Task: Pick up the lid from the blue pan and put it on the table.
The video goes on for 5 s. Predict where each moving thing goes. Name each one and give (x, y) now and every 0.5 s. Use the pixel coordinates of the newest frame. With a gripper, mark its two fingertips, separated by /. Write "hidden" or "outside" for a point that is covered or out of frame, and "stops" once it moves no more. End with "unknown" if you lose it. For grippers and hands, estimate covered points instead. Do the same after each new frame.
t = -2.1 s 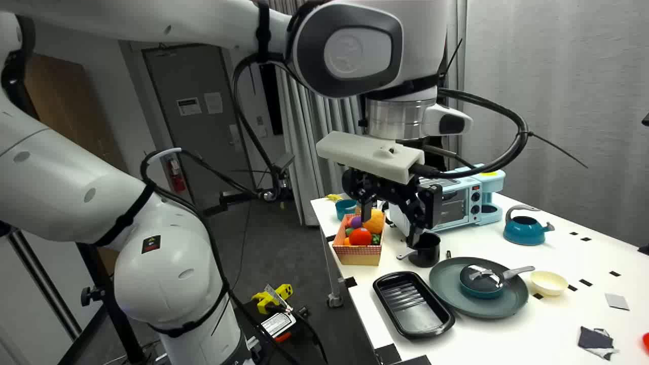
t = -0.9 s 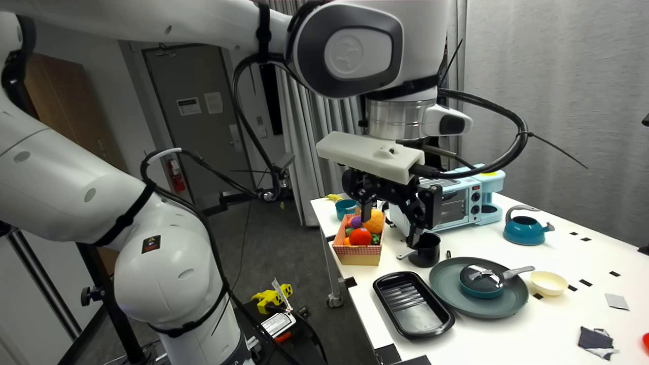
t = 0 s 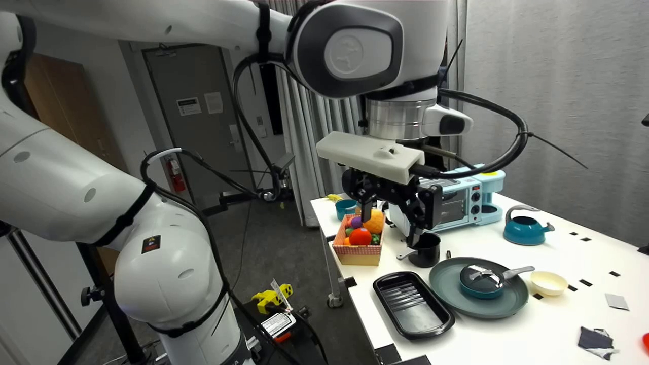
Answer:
gripper: (413, 244)/(369, 223) (413, 244)/(369, 223) (413, 244)/(369, 223) (413, 244)/(369, 223) (414, 245)/(370, 224) (442, 254)/(396, 235) (472, 265)/(427, 250) (485, 272)/(445, 259) stops

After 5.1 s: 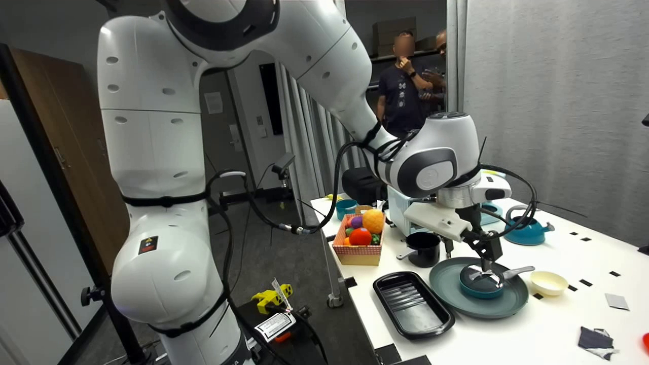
round glass lid: (482, 278) (482, 278) (482, 278) (482, 278) (482, 278) (484, 277) (487, 275) (495, 273) (507, 270) (533, 278) (555, 303)
gripper: (485, 268)/(451, 252) (502, 269)/(473, 249) (498, 279)/(475, 257) (495, 278)/(475, 256) (494, 280)/(475, 259) (490, 283)/(475, 266) (488, 274)/(484, 269) (493, 273)/(490, 269) (506, 267)/(503, 264) (530, 272)/(527, 268) (563, 300)/(559, 295)

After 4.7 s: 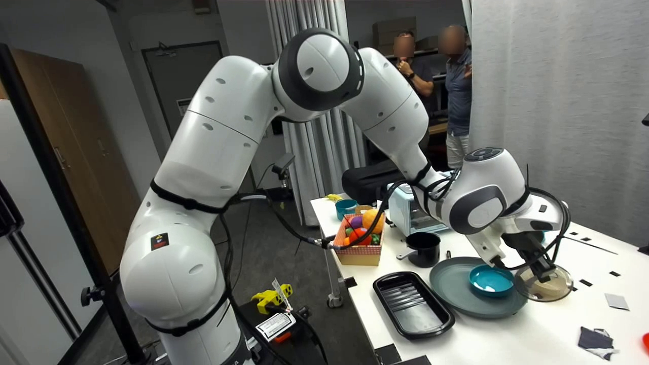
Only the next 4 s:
round glass lid: (544, 282) (561, 313) (543, 330) (520, 343) (510, 352) (509, 356) stops
gripper: (544, 280)/(540, 276) (563, 309)/(559, 304) (543, 327)/(540, 322) (520, 341)/(517, 336) (511, 352)/(508, 346) (514, 359)/(505, 338) (518, 348)/(501, 314) (497, 298)/(478, 272) (481, 265)/(462, 243)

